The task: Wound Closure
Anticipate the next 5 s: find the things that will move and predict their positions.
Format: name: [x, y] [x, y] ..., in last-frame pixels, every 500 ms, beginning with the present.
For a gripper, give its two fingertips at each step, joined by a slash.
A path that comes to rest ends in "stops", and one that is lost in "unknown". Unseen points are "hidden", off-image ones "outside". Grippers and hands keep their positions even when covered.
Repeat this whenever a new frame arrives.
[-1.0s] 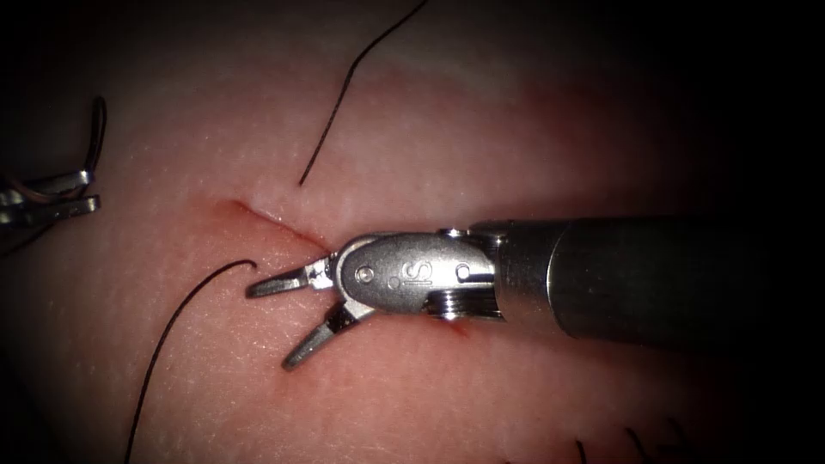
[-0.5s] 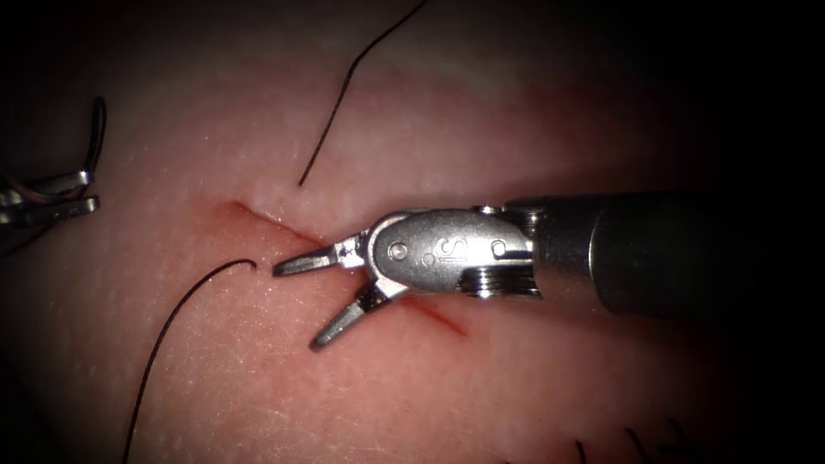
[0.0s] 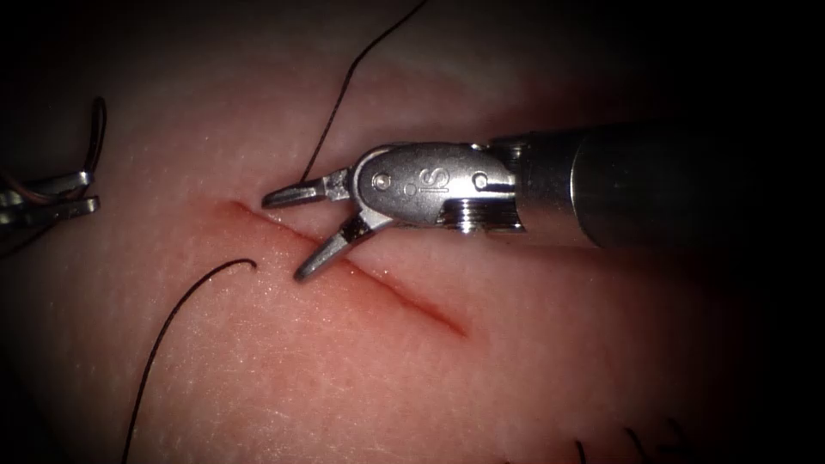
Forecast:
black suture thread: [258, 238] [258, 238] [260, 241] [260, 241] [267, 241] [268, 240] [264, 245] [253, 256] [251, 271] [250, 282] [250, 282]
right gripper: [263, 202]/[298, 277] [237, 223]/[263, 299] [219, 233]/[246, 305] [233, 275]/[240, 286] [240, 276]/[246, 289] [196, 363]/[202, 376] [125, 458]/[133, 462] outside outside outside outside

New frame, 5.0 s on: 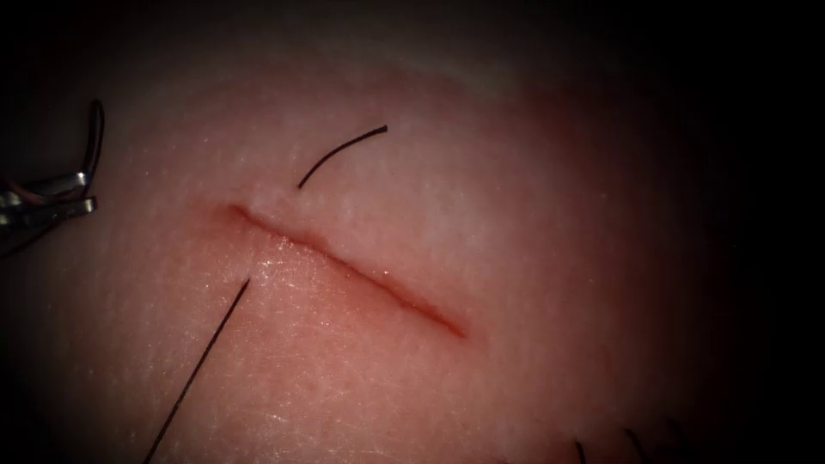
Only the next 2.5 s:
right gripper: outside outside [94, 459]/[135, 462] [193, 351]/[231, 451] [326, 273]/[335, 378] [390, 264]/[365, 350]

